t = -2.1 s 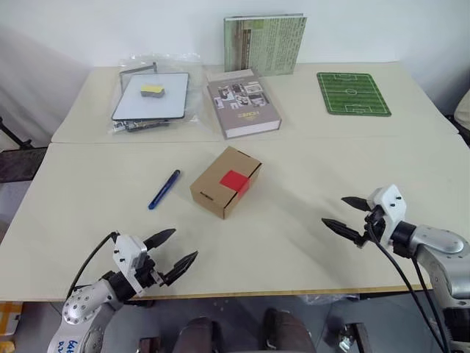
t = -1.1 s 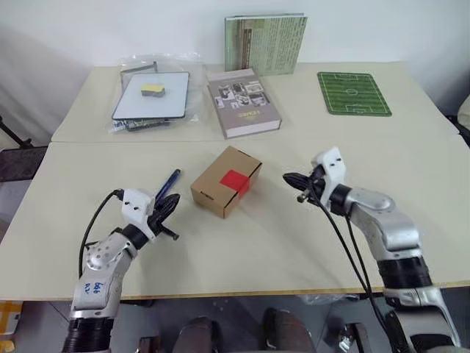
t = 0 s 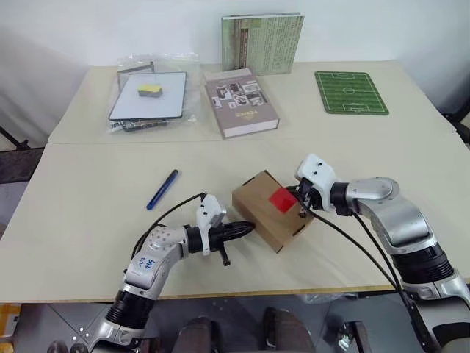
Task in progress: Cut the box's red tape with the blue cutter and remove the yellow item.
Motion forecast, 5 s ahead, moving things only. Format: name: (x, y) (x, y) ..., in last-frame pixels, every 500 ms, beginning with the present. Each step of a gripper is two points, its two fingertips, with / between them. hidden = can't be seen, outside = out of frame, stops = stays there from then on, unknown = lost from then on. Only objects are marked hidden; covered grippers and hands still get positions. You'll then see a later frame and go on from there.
cardboard box with red tape: (273, 211) (280, 209) (279, 210) (286, 218) (291, 226) (291, 226) (291, 226) (290, 225) (286, 225) stops
blue cutter: (162, 189) (168, 187) (167, 187) (169, 185) (169, 185) (169, 185) (169, 185) (167, 186) (164, 188) (160, 190) (180, 191)
left gripper: (254, 224)/(255, 227) (213, 196)/(214, 198) (234, 182)/(235, 184) (250, 195)/(251, 198) (238, 200)/(242, 204) (198, 194)/(210, 202) (157, 188)/(177, 200) (147, 188)/(166, 199) (149, 191)/(161, 199) (152, 195)/(156, 199) (173, 196)/(175, 200)
right gripper: (283, 188)/(282, 191) (324, 199)/(323, 202) (317, 233)/(317, 235) (316, 239)/(316, 242) (322, 235)/(319, 241) (319, 203)/(312, 219) (317, 172)/(305, 197) (316, 159)/(301, 188) (318, 161)/(302, 190) (320, 162)/(304, 191) (299, 154)/(285, 182)

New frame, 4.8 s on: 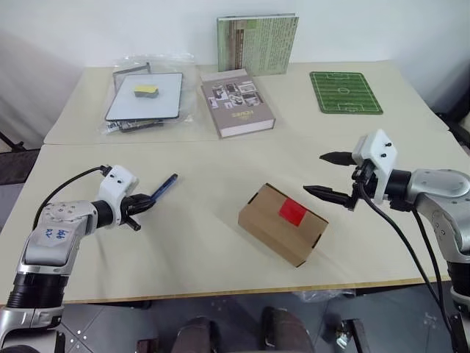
blue cutter: (159, 192) (211, 190) (210, 193) (191, 240) (183, 264) (185, 270) (186, 270) (187, 270) (187, 270) (187, 269) (193, 256)
left gripper: (154, 197)/(156, 201) (203, 194)/(205, 199) (202, 195)/(204, 201) (182, 240)/(184, 247) (173, 263)/(175, 271) (175, 269)/(176, 277) (176, 270)/(177, 277) (177, 270)/(178, 277) (177, 269)/(178, 277) (179, 268)/(180, 275) (184, 255)/(186, 263)
right gripper: (319, 157)/(303, 187) (270, 149)/(258, 175) (242, 165)/(242, 168) (226, 220)/(226, 224) (217, 249)/(217, 253) (213, 255)/(213, 258) (215, 256)/(216, 259) (210, 258)/(211, 261) (200, 261)/(201, 265) (195, 261)/(196, 265) (202, 243)/(203, 246)

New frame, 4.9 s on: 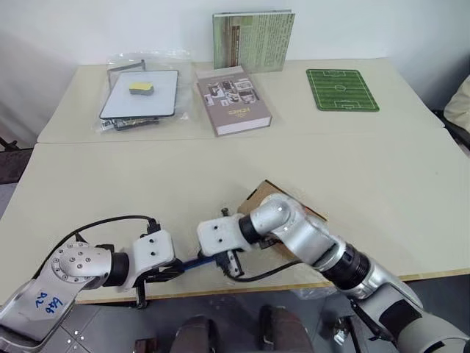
blue cutter: (191, 264) (200, 223) (209, 186) (210, 184) (211, 182) (211, 180) (213, 175) (224, 159) (239, 143) (289, 147) (311, 169)
left gripper: (183, 263)/(184, 271) (191, 223)/(193, 230) (201, 186)/(204, 193) (202, 184)/(206, 191) (204, 181)/(208, 189) (204, 179)/(208, 188) (200, 178)/(206, 187) (181, 176)/(198, 193) (180, 179)/(203, 202) (247, 189)/(260, 204) (277, 205)/(280, 210)
right gripper: (198, 252)/(199, 256) (215, 205)/(217, 208) (225, 170)/(229, 174) (221, 171)/(225, 176) (217, 173)/(220, 177) (218, 172)/(220, 177) (221, 168)/(223, 173) (231, 154)/(233, 158) (247, 139)/(249, 143) (298, 144)/(299, 149) (318, 166)/(318, 172)

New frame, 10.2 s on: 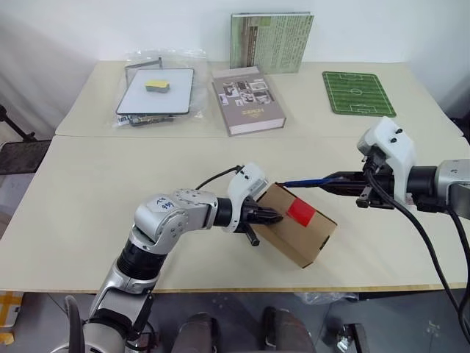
cardboard box with red tape: (291, 224) (291, 224) (292, 224) (292, 224) (292, 224) (292, 224) (292, 224) (292, 224) (292, 224) (297, 213) (292, 210)
blue cutter: (313, 182) (316, 185) (320, 189) (332, 184) (348, 174) (363, 164) (369, 175) (370, 188) (372, 199) stops
left gripper: (283, 216)/(283, 219) (283, 216)/(283, 219) (283, 216)/(283, 219) (283, 217)/(283, 220) (284, 216)/(284, 219) (284, 215)/(284, 218) (273, 224)/(275, 228) (258, 233)/(262, 239) (258, 244)/(259, 247) (256, 203)/(256, 206) (263, 189)/(263, 192)
right gripper: (319, 179)/(319, 185) (322, 182)/(323, 188) (325, 186)/(325, 192) (340, 181)/(340, 187) (360, 171)/(359, 178) (380, 161)/(379, 168) (368, 166)/(366, 172) (350, 170)/(344, 177) (325, 181)/(325, 184) (310, 191)/(310, 195) (313, 192)/(313, 196)

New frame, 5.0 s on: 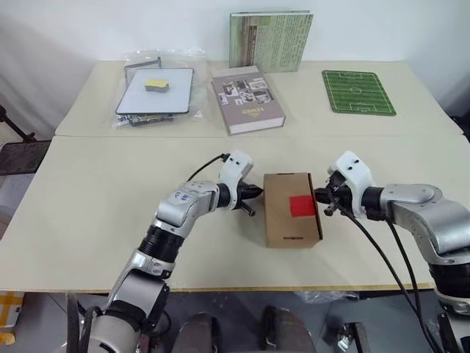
cardboard box with red tape: (292, 210) (297, 211) (297, 211) (299, 212) (301, 212) (302, 211) (303, 211) (303, 208) (309, 197) (312, 185) (312, 179)
left gripper: (263, 189)/(263, 192) (268, 187)/(268, 189) (284, 174)/(284, 177) (289, 205)/(289, 208) (287, 206)/(287, 209) (285, 206)/(285, 209) (282, 205)/(282, 208) (283, 202)/(283, 205) (282, 200)/(282, 203) (280, 195)/(280, 198) (273, 180)/(273, 183)
right gripper: (313, 192)/(313, 196) (320, 185)/(317, 190) (338, 185)/(320, 201) (344, 197)/(320, 218) (349, 207)/(330, 231) (343, 210)/(324, 228) (338, 212)/(319, 224) (321, 215)/(320, 218) (327, 200)/(324, 202) (332, 182)/(329, 184) (332, 171)/(329, 174)

